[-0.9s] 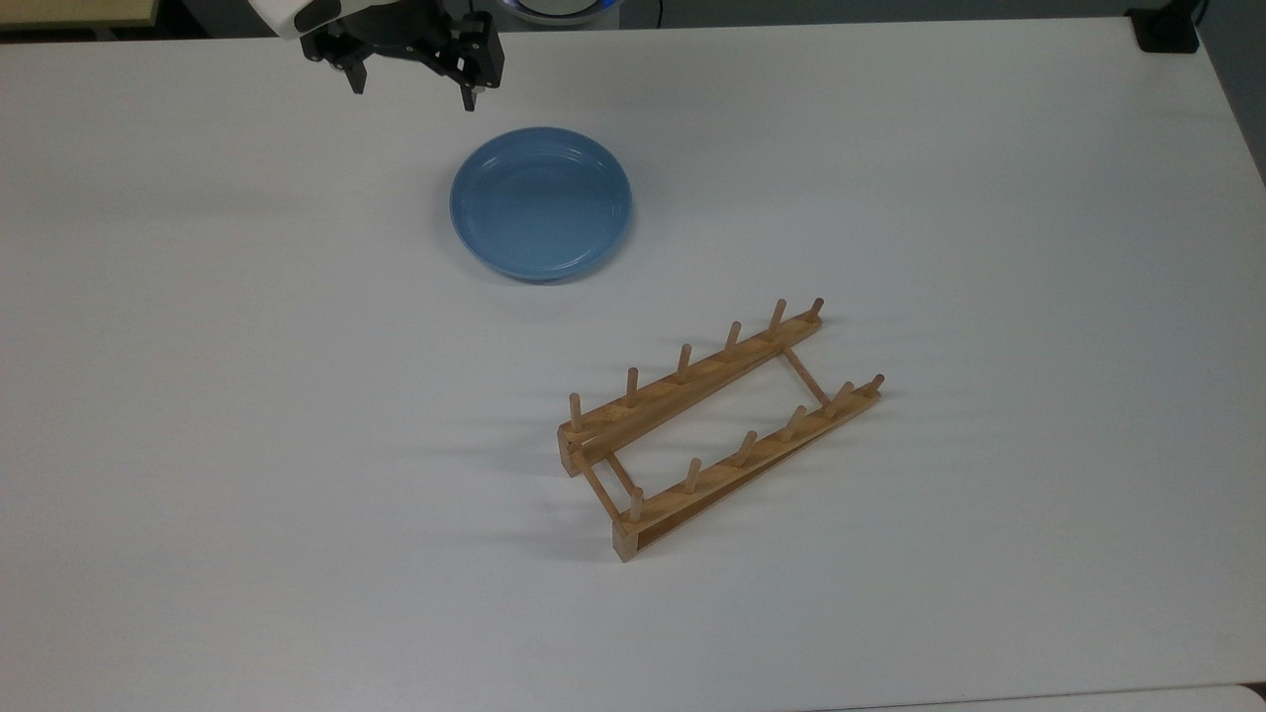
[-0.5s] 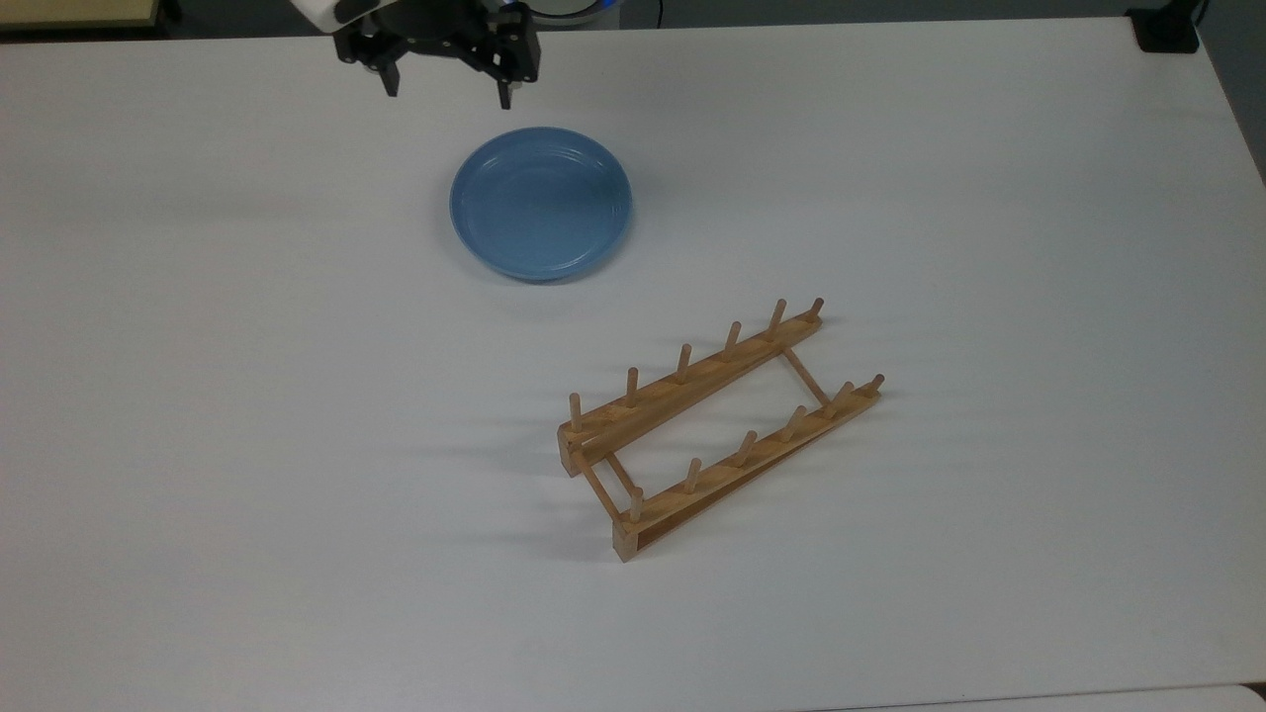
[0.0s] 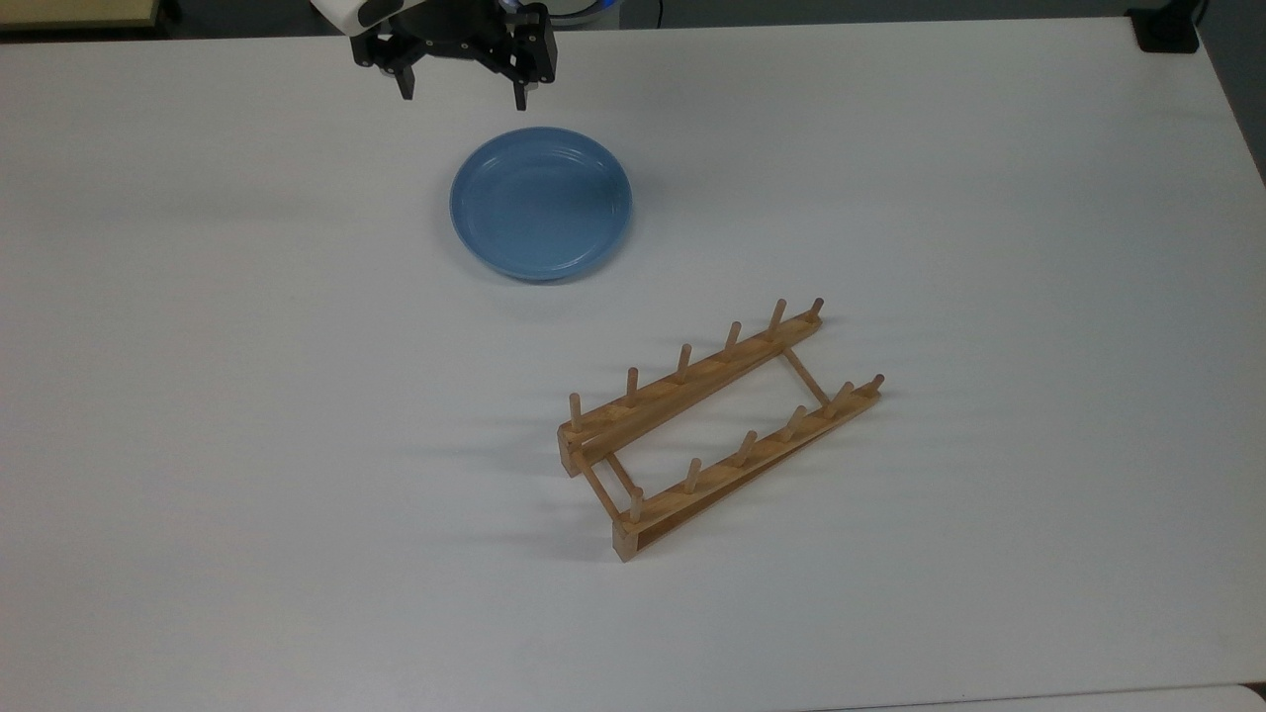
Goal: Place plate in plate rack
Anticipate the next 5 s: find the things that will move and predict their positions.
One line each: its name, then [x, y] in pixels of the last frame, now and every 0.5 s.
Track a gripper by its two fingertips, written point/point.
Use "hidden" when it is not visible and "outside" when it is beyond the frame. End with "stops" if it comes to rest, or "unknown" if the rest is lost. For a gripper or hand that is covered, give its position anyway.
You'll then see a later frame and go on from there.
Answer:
blue plate: [540, 204] [540, 204] [540, 204] [542, 205] [547, 208] [548, 207] [548, 206] [548, 206] [548, 206] [561, 217] [587, 214]
black two-finger gripper: [408, 99]/[522, 109] [419, 135]/[525, 130] [430, 196]/[520, 182] [441, 260]/[507, 247] [465, 272]/[503, 261] [470, 271]/[504, 260] [461, 271]/[503, 261] [453, 259]/[510, 246] [477, 261]/[495, 254] [488, 255]/[498, 250] [499, 229]/[508, 225]

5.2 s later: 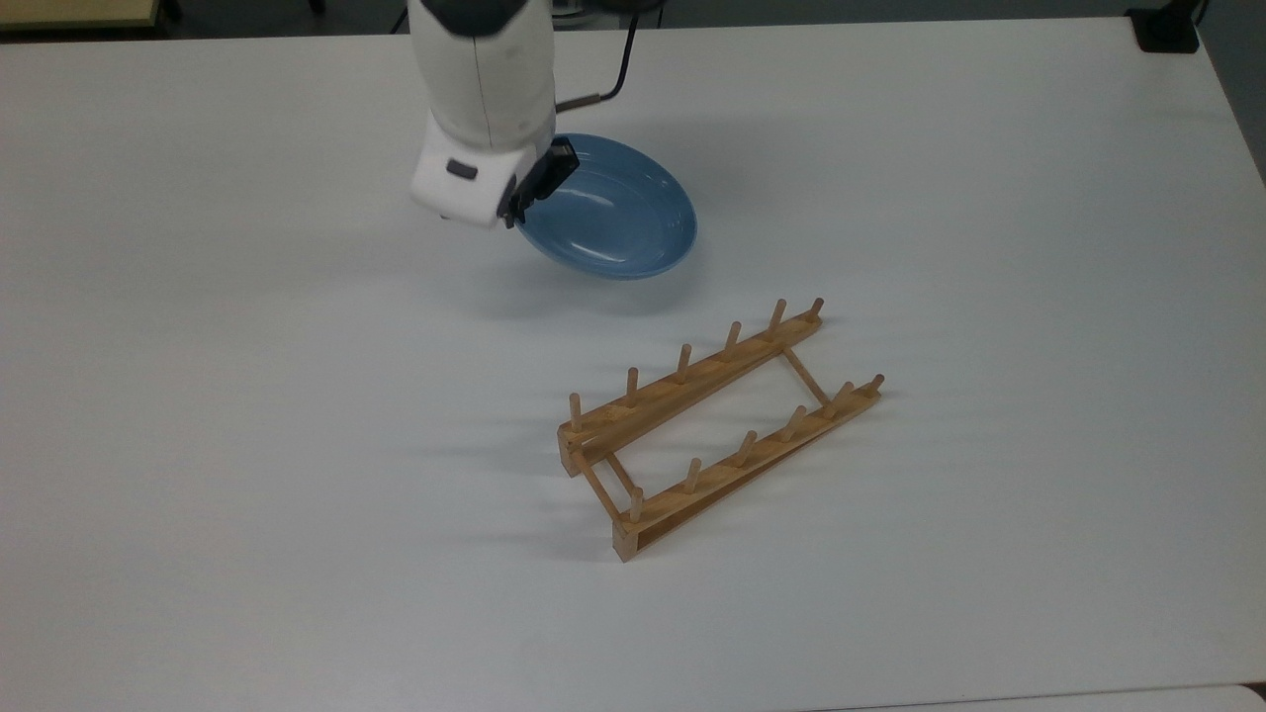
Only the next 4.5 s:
blue plate: [603, 206] [610, 218] [651, 283] [650, 340] [647, 362] [659, 377] [676, 386] [684, 400] stops
black two-finger gripper: [504, 212]/[514, 208] [490, 206]/[506, 197] [537, 217]/[555, 208] [556, 254]/[574, 253] [558, 274]/[576, 274] [580, 301]/[596, 302] [601, 316]/[626, 324] [595, 304]/[686, 341] [607, 233]/[725, 258] [520, 103]/[639, 113]

